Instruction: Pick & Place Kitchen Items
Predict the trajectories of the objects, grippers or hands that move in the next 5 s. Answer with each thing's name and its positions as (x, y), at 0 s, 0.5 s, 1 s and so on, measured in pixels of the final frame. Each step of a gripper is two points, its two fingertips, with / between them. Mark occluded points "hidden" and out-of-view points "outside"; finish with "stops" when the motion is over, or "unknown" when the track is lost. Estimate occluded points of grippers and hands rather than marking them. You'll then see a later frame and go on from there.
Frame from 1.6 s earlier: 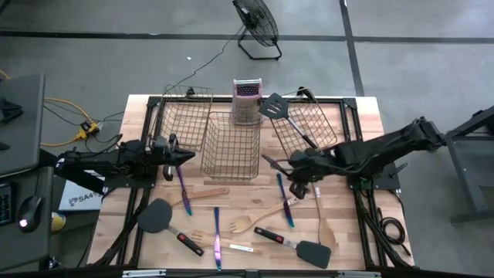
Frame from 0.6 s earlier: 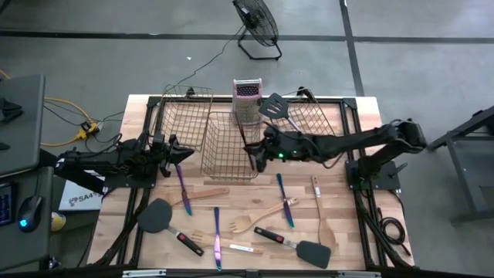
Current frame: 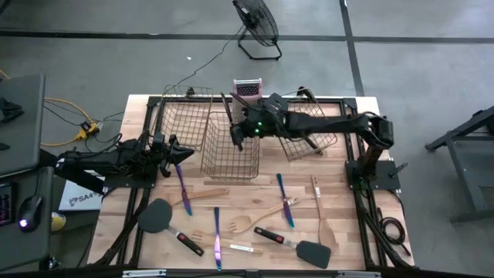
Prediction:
dark table knife: (231, 120) (231, 132) (231, 141) (231, 144) (231, 147) stops
robot's right gripper: (232, 128)/(232, 128) (231, 142)/(232, 142) (232, 145)/(233, 144) (231, 145)/(233, 144) (243, 143)/(246, 141) (273, 160)/(277, 158) (283, 173)/(292, 168) (283, 185)/(292, 180) (279, 185)/(288, 181) (277, 183)/(287, 179) (280, 193)/(289, 188)

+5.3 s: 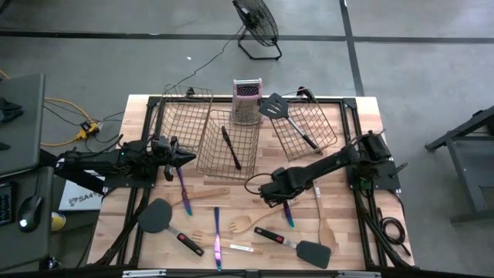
iridescent table knife: (286, 201) (286, 201) (286, 201) (285, 201) (284, 199) (276, 192) (258, 176) (244, 151) (236, 138) (234, 139) (235, 142)
robot's right gripper: (282, 196)/(291, 191) (280, 198)/(289, 194) (282, 200)/(288, 198) (285, 199)/(286, 199) (286, 196)/(287, 195) (275, 187)/(276, 186) (250, 177)/(250, 176) (237, 146)/(238, 145) (235, 132)/(236, 132) (231, 136)/(232, 135) (233, 142)/(234, 142)

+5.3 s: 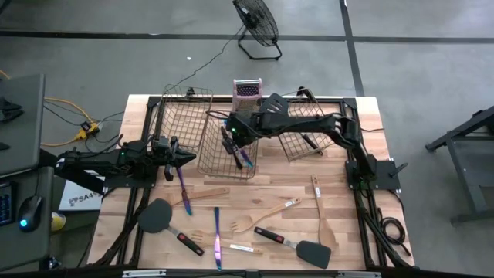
iridescent table knife: (238, 144) (239, 144) (236, 146) (233, 147) (231, 146) (228, 144) (226, 142) (227, 143) stops
robot's right gripper: (236, 141)/(237, 141) (235, 144)/(236, 143) (233, 143)/(235, 142) (232, 146)/(233, 145) (229, 144)/(230, 143) (227, 142)/(228, 142) (222, 138)/(224, 138) (225, 141)/(227, 141) stops

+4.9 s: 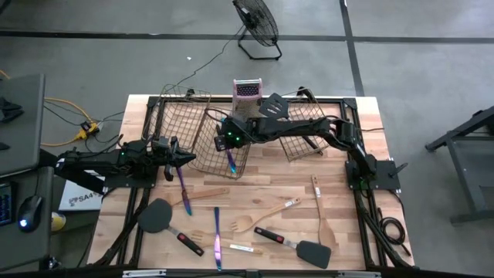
iridescent table knife: (228, 145) (225, 150) (223, 153) (224, 154) (225, 154) (225, 154) (225, 154) (225, 154) (225, 154) (228, 155) (231, 155)
robot's right gripper: (226, 143)/(228, 143) (225, 144)/(228, 143) (223, 144)/(228, 143) (218, 151)/(223, 149) (218, 153)/(221, 148) (224, 160)/(225, 154) (226, 157)/(226, 156) (234, 159)/(234, 159) (241, 160)/(241, 160) (246, 157)/(246, 157) (249, 154)/(249, 154)

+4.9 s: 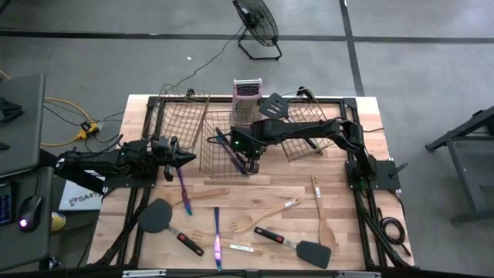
robot's right gripper: (250, 155)/(250, 155) (247, 151)/(247, 151) (247, 158)/(247, 158) (258, 164)/(258, 164) (278, 167)/(278, 167) (292, 173)/(292, 173) (296, 176)/(296, 176) (303, 175)/(303, 175) (302, 176)/(302, 176) (303, 190)/(303, 190) (309, 208)/(309, 208)

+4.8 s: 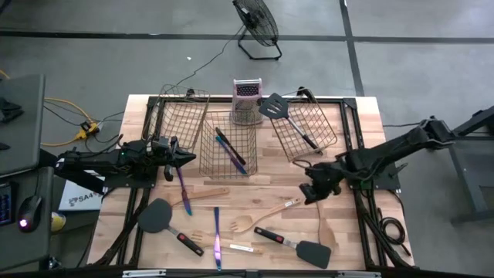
robot's right gripper: (306, 204)/(306, 204) (312, 205)/(312, 205) (319, 205)/(326, 204) (317, 208)/(327, 207) (318, 207)/(328, 206) (317, 209)/(327, 208) (317, 208)/(327, 207) (317, 208)/(326, 206) (316, 210)/(324, 208) stops

